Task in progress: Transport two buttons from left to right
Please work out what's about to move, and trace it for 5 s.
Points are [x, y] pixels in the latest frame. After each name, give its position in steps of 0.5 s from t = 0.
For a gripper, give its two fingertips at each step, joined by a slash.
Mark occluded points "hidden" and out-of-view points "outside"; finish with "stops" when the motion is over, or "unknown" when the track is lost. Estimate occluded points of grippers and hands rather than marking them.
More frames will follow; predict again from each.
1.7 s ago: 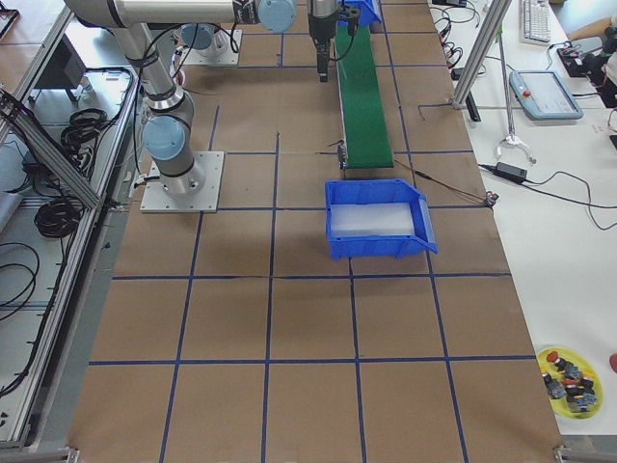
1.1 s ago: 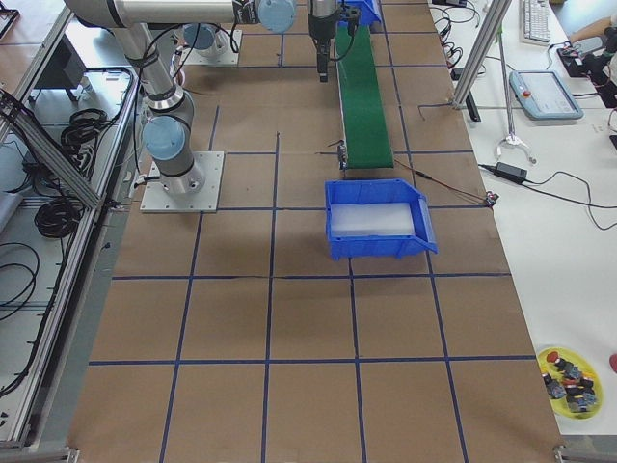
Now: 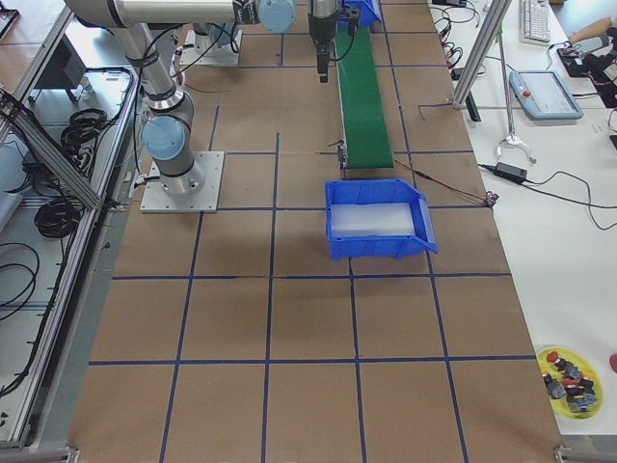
robot's left gripper: outside outside outside outside/[323, 8] [324, 5]/[323, 16] [323, 8]/[323, 16] [326, 6]/[326, 10] outside outside outside [357, 14]/[359, 20]

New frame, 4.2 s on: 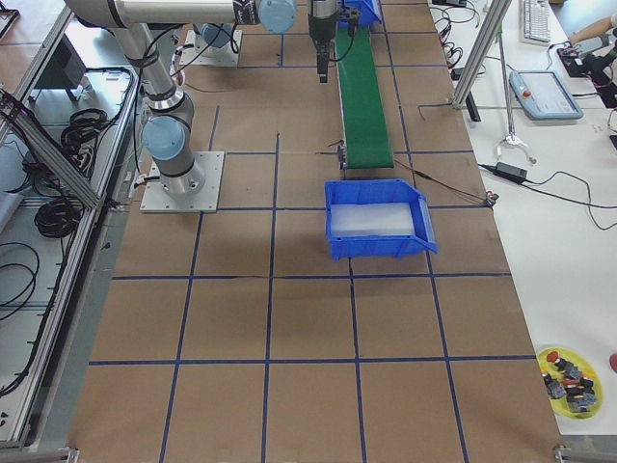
yellow-capped push button: hidden hidden hidden hidden hidden hidden [354, 46] [354, 49] [354, 53] [355, 57] [355, 61]
robot's left gripper: outside outside [357, 22]/[358, 27] [354, 33]/[355, 39] [351, 38]/[353, 43] [354, 24]/[358, 36] outside/[358, 10] outside outside outside outside

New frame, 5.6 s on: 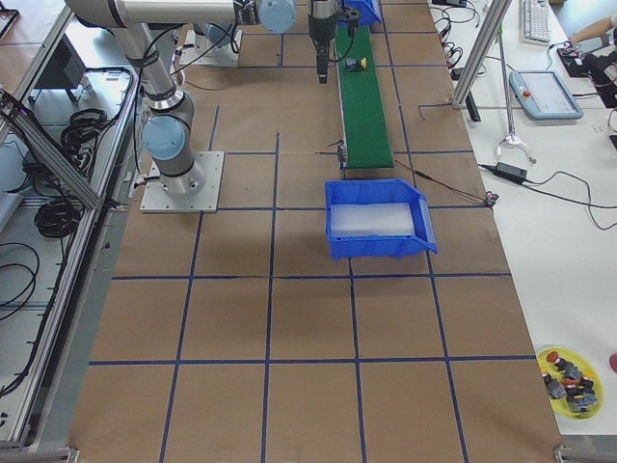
yellow-capped push button: [356, 65] [356, 68] [357, 71] [357, 74] [358, 77] [358, 81] [358, 84] [359, 87] [360, 91] [361, 94] [361, 97]
robot's left gripper: outside/[346, 6] [344, 4]/[345, 14] [344, 8]/[345, 15] [347, 3]/[348, 8] outside outside outside [351, 6]/[352, 11] [351, 23]/[352, 28] [348, 30]/[349, 35] [349, 32]/[350, 38]
robot's right gripper: [325, 65]/[323, 83] [325, 65]/[323, 83] [325, 65]/[323, 83] [325, 65]/[323, 83] [325, 65]/[323, 83] [325, 65]/[323, 83] [327, 68]/[325, 86] [326, 69]/[325, 87] [328, 72]/[326, 89] [339, 79]/[338, 97] [353, 82]/[352, 101]

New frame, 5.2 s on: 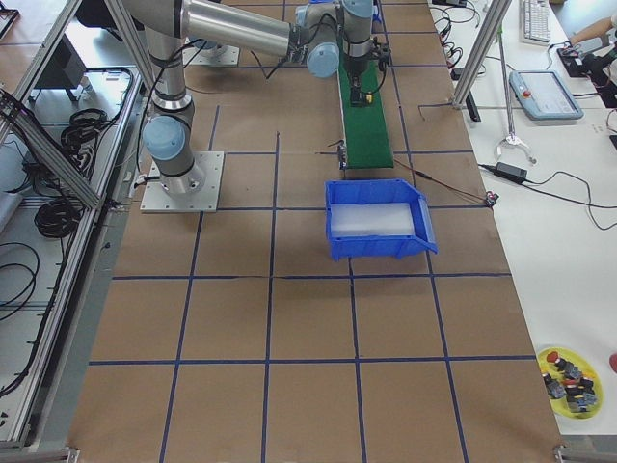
yellow-capped push button: [362, 98] [362, 102] [362, 105] [363, 109] [364, 112] [365, 114] [368, 119] [387, 144] [399, 169] [378, 199] [364, 213]
robot's left gripper: [350, 30]/[351, 37] [351, 11]/[354, 23] outside/[345, 7] outside outside stops
robot's right gripper: [355, 86]/[354, 106] [362, 94]/[362, 113] [372, 98]/[371, 117] [370, 100]/[369, 119] [366, 100]/[365, 119] [361, 106]/[361, 124] [363, 114]/[364, 121] [387, 120]/[389, 129] [396, 169]/[399, 180] [374, 198]/[376, 209] [352, 214]/[353, 225]

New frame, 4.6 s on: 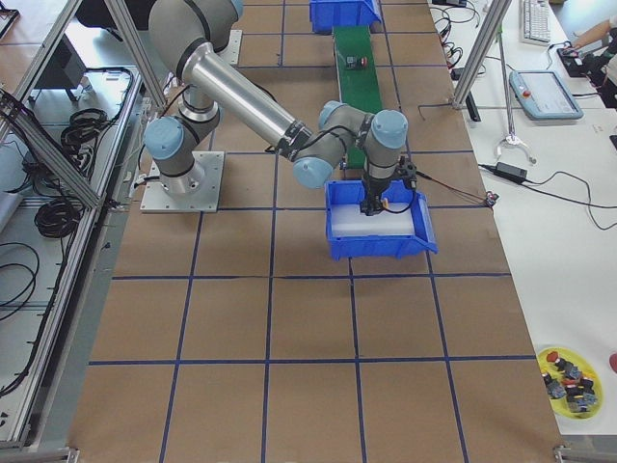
yellow-capped push button: [374, 205] [361, 215] [352, 221] stops
red-capped push button: [357, 63] [357, 66] [358, 70] [358, 73] [359, 77] [359, 80] [360, 83] [361, 87] [361, 91] [362, 95] [362, 99]
robot's right gripper: [368, 203]/[371, 214] [350, 215]/[351, 226] [347, 218]/[349, 228] [350, 210]/[354, 232] [367, 188]/[372, 213] [373, 121]/[374, 143] [362, 82]/[361, 102] [358, 85]/[357, 105] [360, 91]/[359, 111] [362, 93]/[360, 112] [364, 95]/[363, 115]

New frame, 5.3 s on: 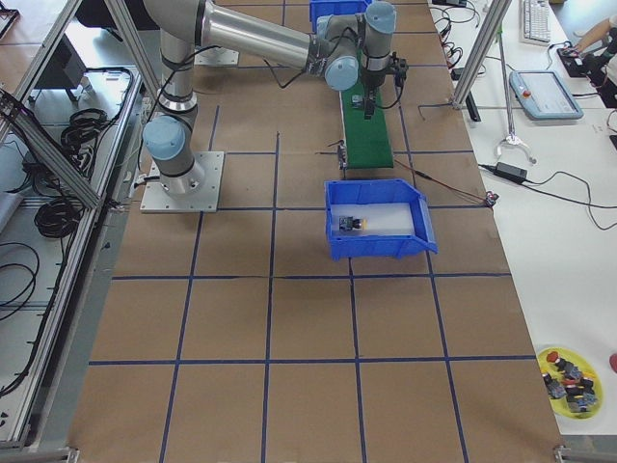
red-capped push button: [362, 101] [363, 105] [364, 109] [364, 114] [368, 118] [372, 122] [402, 147] [403, 180] [400, 209] [397, 215] [393, 222]
robot's right gripper: [368, 98]/[368, 118] [367, 94]/[366, 115] [364, 94]/[363, 113] [363, 102]/[362, 121] [355, 113]/[355, 124] [362, 122]/[363, 130] [389, 145]/[392, 154] [397, 191]/[402, 201] [387, 210]/[391, 220] [381, 219]/[385, 229] [383, 214]/[389, 229]

